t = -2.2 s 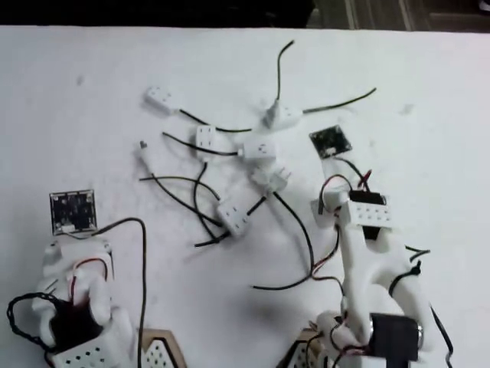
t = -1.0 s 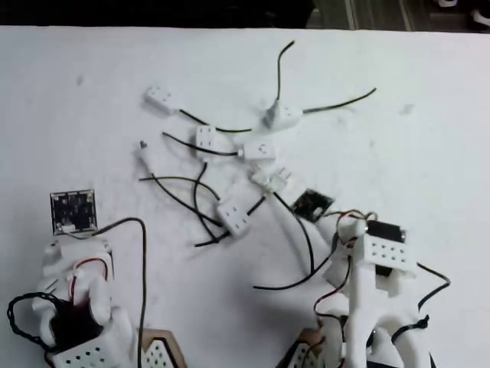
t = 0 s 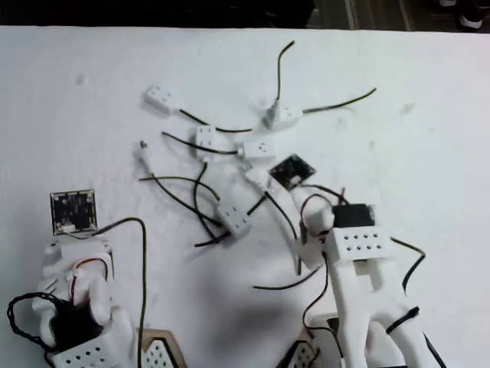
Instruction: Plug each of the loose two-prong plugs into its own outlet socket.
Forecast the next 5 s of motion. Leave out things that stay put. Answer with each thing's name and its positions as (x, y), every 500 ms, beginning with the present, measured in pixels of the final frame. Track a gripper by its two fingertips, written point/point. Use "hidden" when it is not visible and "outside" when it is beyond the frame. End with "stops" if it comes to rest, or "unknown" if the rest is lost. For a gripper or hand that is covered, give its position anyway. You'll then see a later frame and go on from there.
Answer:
white two-prong plug with black cord: hidden hidden (345, 225) (335, 209) hidden hidden hidden hidden hidden hidden hidden
white two-prong plug with black cord: (254, 176) (254, 176) (253, 173) (237, 159) stops
right gripper: (311, 256)/(330, 238) (317, 272)/(332, 257) (312, 261)/(322, 252) (299, 237)/(312, 225) (323, 222)/(338, 203) (321, 222)/(333, 201) (320, 223)/(329, 199) (317, 222)/(327, 199) (315, 222)/(326, 199) (317, 224)/(325, 201) (323, 228)/(329, 204)

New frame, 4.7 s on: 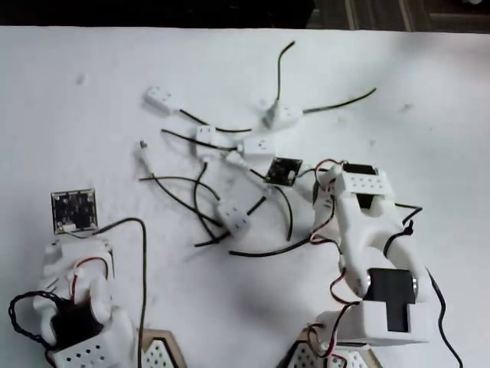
white outlet socket with black cord: (233, 217) (233, 217) (233, 217) (233, 217) (233, 217) (235, 208) (236, 202) stops
right gripper: (318, 225)/(325, 202) (325, 229)/(332, 206) (316, 245)/(321, 222) (303, 249)/(308, 230) (298, 240)/(308, 227) (293, 217)/(309, 205) (292, 209)/(313, 197) (292, 216)/(314, 205) (294, 224)/(316, 214) (299, 227)/(317, 219) (298, 229)/(312, 221)

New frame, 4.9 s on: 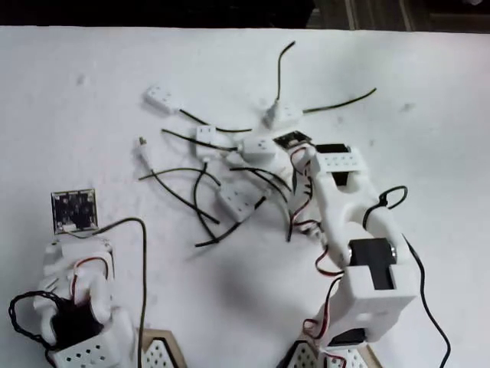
white two-prong plug with black cord: (310, 227) (290, 226) (270, 226) (250, 225) (237, 238) hidden (263, 227) (289, 215) (299, 209) (308, 207) (309, 207)
left gripper: (80, 247)/(86, 247) (116, 227)/(122, 227) (153, 206)/(158, 208) (190, 186)/(194, 189) (219, 199)/(224, 202) (230, 207)/(236, 221) (193, 190)/(198, 193) (146, 168)/(156, 173) (153, 166)/(169, 179) (175, 170)/(183, 192) (185, 177)/(186, 193)
right gripper: (302, 229)/(316, 222) (282, 229)/(296, 221) (262, 229)/(276, 221) (243, 229)/(256, 220) (229, 239)/(244, 230) (225, 240)/(241, 231) (250, 223)/(269, 216) (277, 209)/(297, 206) (288, 209)/(307, 206) (298, 207)/(317, 205) (299, 208)/(318, 206)

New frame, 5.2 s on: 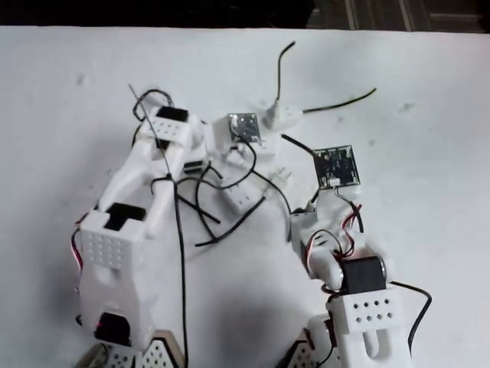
white two-prong plug with black cord: (309, 208) (309, 208) (309, 208) (309, 208) (309, 208) (309, 208) (309, 208) (309, 208) (305, 209) (302, 209) (291, 208)
white outlet socket with black cord: (236, 195) (222, 199) (207, 203) (201, 228) (196, 228) (196, 228) (196, 226) (198, 219) (200, 207) (202, 197) (202, 197)
left gripper: (186, 181)/(188, 192) (168, 185)/(170, 193) (149, 189)/(152, 195) (132, 232)/(136, 238) (132, 215)/(140, 236) (170, 216)/(170, 244) (182, 216)/(182, 242) (179, 216)/(193, 234) (166, 209)/(182, 227) (155, 203)/(172, 220) (142, 202)/(159, 220)
right gripper: (299, 209)/(318, 207) (299, 209)/(318, 207) (299, 209)/(318, 207) (299, 209)/(318, 207) (299, 209)/(318, 207) (299, 209)/(318, 207) (299, 209)/(318, 207) (299, 209)/(318, 207) (294, 210)/(313, 207) (291, 211)/(310, 207) (280, 208)/(299, 204)

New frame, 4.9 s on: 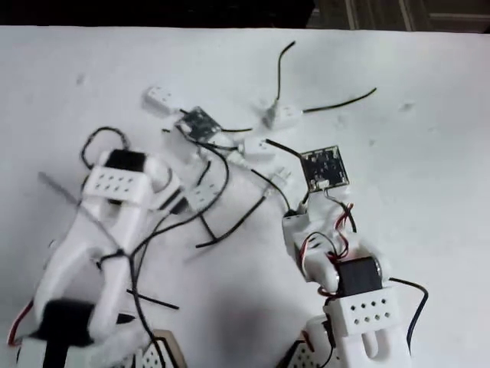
white two-prong plug with black cord: (302, 209) (254, 195) (225, 179) (214, 176) (214, 176) (214, 176) (215, 178) (216, 182) hidden hidden hidden
white outlet socket with black cord: (202, 197) (202, 197) (202, 197) (202, 197) (202, 197) (203, 198) (203, 199) (205, 203) (204, 207) (201, 206) (204, 193)
left gripper: (150, 198)/(167, 215) (119, 217)/(137, 233) (108, 227)/(128, 240) (105, 228)/(126, 239) stops
right gripper: (291, 211)/(310, 207) (245, 194)/(263, 188) (215, 180)/(233, 173) (204, 178)/(221, 171) (204, 178)/(221, 170) (204, 177)/(222, 170) (205, 178)/(222, 172) (206, 185)/(224, 180) (204, 191)/(221, 182) (204, 197)/(221, 189) (207, 185)/(225, 179)

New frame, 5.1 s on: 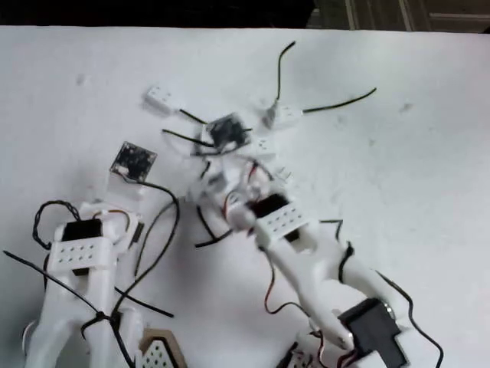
white outlet socket with black cord: (205, 190) (217, 152) (229, 113) (233, 103) stops
left gripper: (101, 228)/(122, 238) (101, 228)/(122, 238) (101, 228)/(122, 238) (101, 228)/(122, 238) (101, 228)/(122, 238) (101, 228)/(122, 238) (101, 228)/(122, 238) (94, 228)/(117, 237) (87, 226)/(110, 234) (87, 227)/(110, 234) (82, 228)/(105, 233)
right gripper: (208, 182)/(226, 176) (220, 144)/(238, 139) (233, 106)/(250, 103) (235, 91)/(258, 88) (225, 93)/(252, 88) (227, 96)/(253, 90) (215, 138)/(238, 129) (196, 183)/(217, 171) (188, 199)/(209, 185) (183, 198)/(203, 184) (188, 198)/(207, 182)

